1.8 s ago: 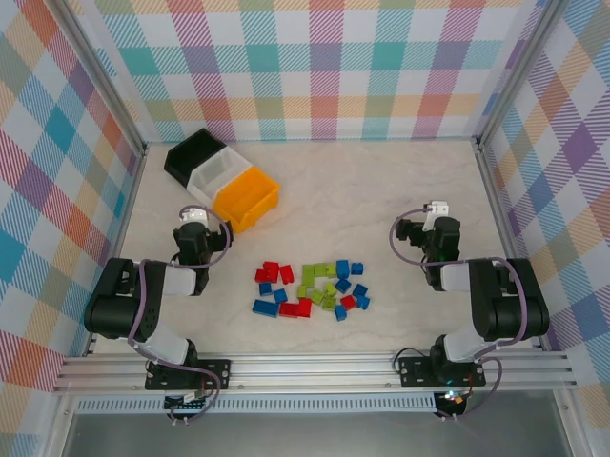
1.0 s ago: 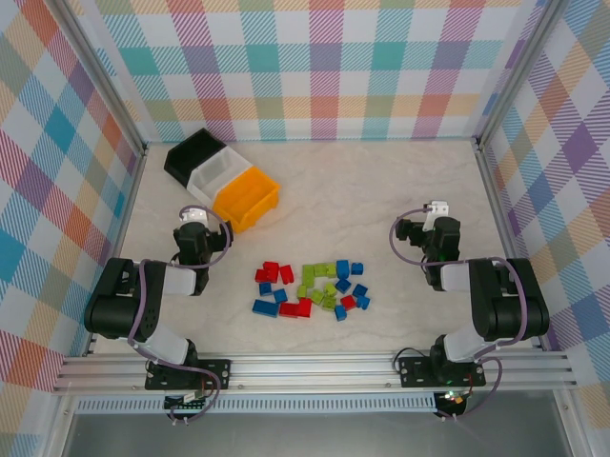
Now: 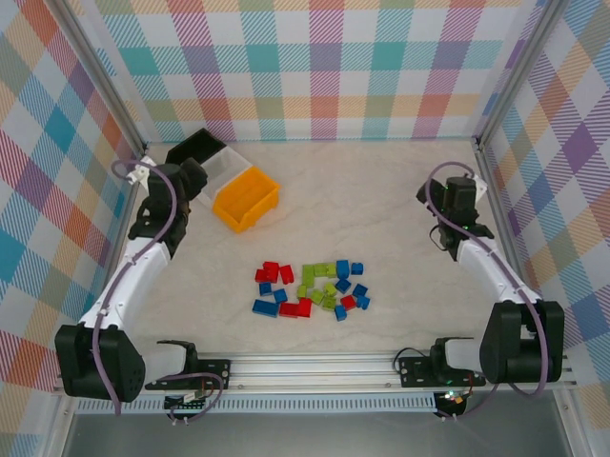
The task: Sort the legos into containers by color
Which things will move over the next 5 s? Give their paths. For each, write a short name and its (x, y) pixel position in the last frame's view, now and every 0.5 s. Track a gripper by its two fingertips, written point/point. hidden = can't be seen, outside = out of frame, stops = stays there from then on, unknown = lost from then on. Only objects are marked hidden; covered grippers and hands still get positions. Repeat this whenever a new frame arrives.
black bin: (194, 159) (194, 159) (195, 159) (195, 162) (207, 176) (220, 190) (234, 200) (251, 202) (265, 204) stops
white bin: (220, 178) (220, 178) (220, 178) (222, 180) (238, 189) (254, 198) (272, 204) (291, 204) (306, 204) stops
orange bin: (246, 199) (246, 199) (247, 199) (251, 200) (271, 204) (291, 207) (311, 208) (332, 206) (348, 203) stops
robot's left gripper: (162, 193)/(188, 168) (242, 207)/(271, 203) (236, 200)/(265, 199) (257, 208)/(285, 207) (312, 213)/(339, 205) (241, 194)/(275, 179) (205, 223)/(242, 210) stops
robot's right gripper: (430, 188)/(457, 209) (393, 206)/(420, 222) (379, 214)/(407, 226) (373, 211)/(402, 223) (361, 211)/(382, 221) (333, 209)/(346, 214) (323, 208)/(328, 210) (343, 207)/(344, 207) (364, 199)/(366, 199) (364, 198)/(366, 198) (357, 200)/(378, 201)

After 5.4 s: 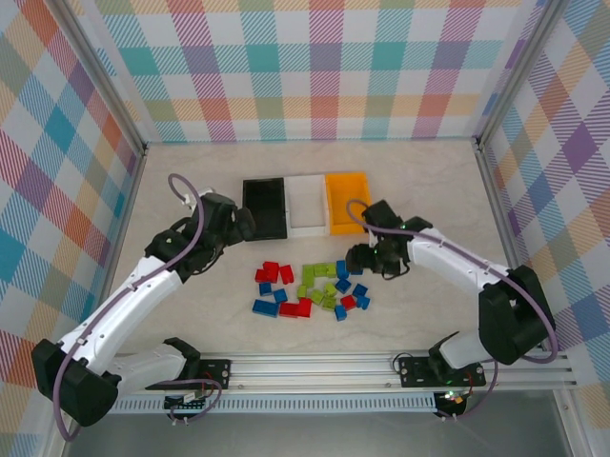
small blue brick: (356, 268) (356, 268) (359, 267) hidden (350, 203) stops
robot's left gripper: (207, 231)/(242, 218) (212, 233)/(247, 220) (212, 233)/(247, 220) (214, 237)/(249, 224) (225, 267)/(254, 257) (255, 285)/(281, 283) (278, 274)/(299, 272) (277, 273)/(295, 272) (278, 271)/(289, 270) (254, 201)/(264, 198) (258, 197)/(274, 194)
robot's right gripper: (353, 266)/(377, 268) (351, 267)/(370, 268) (355, 268)/(366, 268) (348, 197)/(357, 198) (338, 193)/(359, 196) (349, 211)/(370, 214) (358, 218)/(379, 221) (361, 217)/(381, 221) (361, 215)/(382, 219) (361, 215)/(382, 219) (362, 220)/(384, 225)

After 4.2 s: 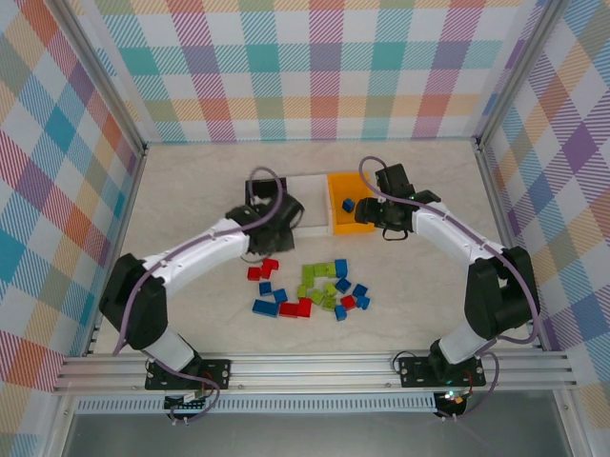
small blue brick: (363, 303) (363, 303) (363, 303) (363, 303) (363, 304) (363, 305) hidden hidden hidden (351, 218) (351, 218)
robot's left gripper: (270, 243)/(281, 241) (257, 203)/(267, 201) (253, 195)/(275, 191) (256, 217)/(290, 208) (247, 249)/(281, 240) (247, 250)/(281, 241) (247, 250)/(281, 241) (244, 249)/(278, 239) (231, 266)/(264, 256) (240, 285)/(268, 278) (252, 264)/(273, 262)
robot's right gripper: (361, 215)/(382, 219) (361, 215)/(382, 220) (362, 230)/(384, 235) (362, 284)/(383, 285) (353, 304)/(372, 302) (355, 301)/(371, 299) (356, 305)/(368, 303) (357, 225)/(367, 225) (340, 199)/(359, 202) (345, 201)/(365, 204) (347, 207)/(367, 210)

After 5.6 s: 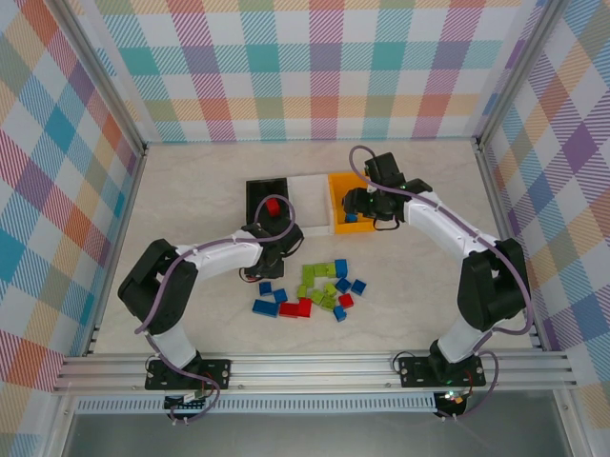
small red brick: (252, 272) hidden hidden (242, 261) hidden hidden hidden hidden (262, 213) hidden hidden
robot's left gripper: (256, 270)/(267, 270) (259, 269)/(266, 270) (259, 216)/(265, 215) (254, 205)/(279, 201) (218, 264)/(249, 257) (229, 267)/(250, 262) (234, 259)/(243, 256) (252, 198)/(261, 195) (254, 196)/(278, 191) (258, 199)/(295, 194) (230, 249)/(266, 242)
robot's right gripper: (350, 206)/(369, 209) (351, 205)/(370, 209) (352, 206)/(371, 210) (352, 205)/(372, 209) (352, 210)/(374, 214) (354, 206)/(375, 211) (354, 206)/(375, 210) (355, 211)/(376, 215) (357, 217)/(379, 222) (351, 277)/(372, 277) (336, 323)/(352, 318)

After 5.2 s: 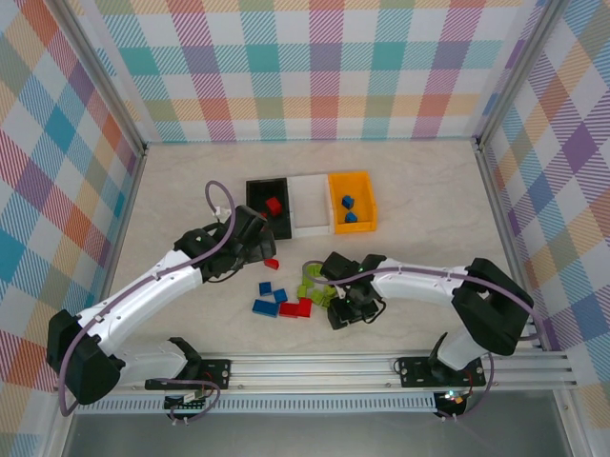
small blue brick: hidden (338, 314) hidden hidden hidden hidden hidden hidden hidden (344, 211) (344, 213)
tall blue brick: hidden hidden (341, 268) (341, 268) (342, 268) (344, 267) (346, 266) (348, 260) (346, 234) (345, 208) (345, 196)
robot's left gripper: (228, 250)/(264, 242) (225, 251)/(262, 243) (224, 251)/(260, 243) (220, 262)/(256, 254) (224, 262)/(259, 253) (219, 262)/(255, 251) (219, 265)/(254, 255) (218, 265)/(253, 254) (217, 264)/(252, 253) (216, 271)/(251, 260) (239, 270)/(272, 267)
robot's right gripper: (338, 324)/(354, 318) (334, 314)/(342, 312) (347, 231)/(355, 231) (341, 201)/(359, 203) (335, 247)/(355, 247) (337, 270)/(354, 268) (345, 266)/(361, 265) (341, 263)/(358, 262) (346, 237)/(355, 237) (338, 192)/(358, 194) (342, 196)/(364, 198)

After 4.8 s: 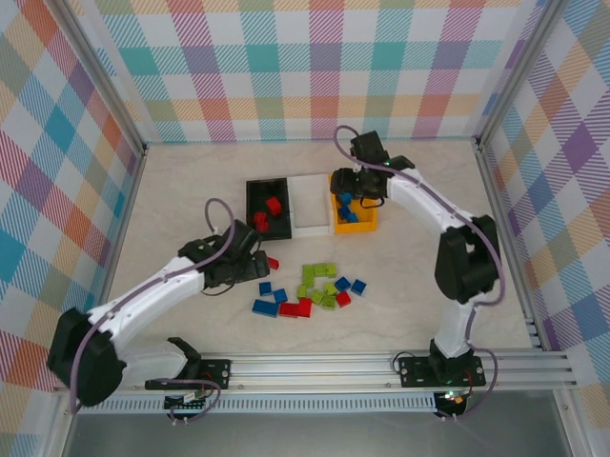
small blue brick: (346, 200) hidden hidden hidden hidden hidden (359, 192) (359, 192) (359, 192) hidden hidden
narrow red brick: (271, 263) hidden hidden (268, 268) (268, 246) (268, 220) (268, 215) hidden (272, 217) stops
small green brick: (331, 269) (331, 269) (331, 269) (331, 269) (331, 269) (331, 269) (331, 269) hidden hidden hidden (311, 211)
robot's left gripper: (225, 274)/(259, 266) (251, 262)/(279, 262) (261, 263)/(277, 264) (266, 261)/(270, 261) (258, 224)/(263, 223) (261, 197)/(265, 197) (251, 195)/(279, 193) (244, 225)/(280, 219) (227, 257)/(262, 248) (224, 263)/(259, 254) (223, 277)/(258, 268)
robot's right gripper: (336, 187)/(358, 189) (347, 209)/(369, 212) (348, 203)/(371, 206) (349, 205)/(371, 208) (350, 207)/(373, 210) (351, 211)/(374, 214) (339, 245)/(361, 246) (326, 273)/(341, 272) (329, 270)/(335, 269) (311, 216)/(316, 215) (300, 206)/(314, 206)

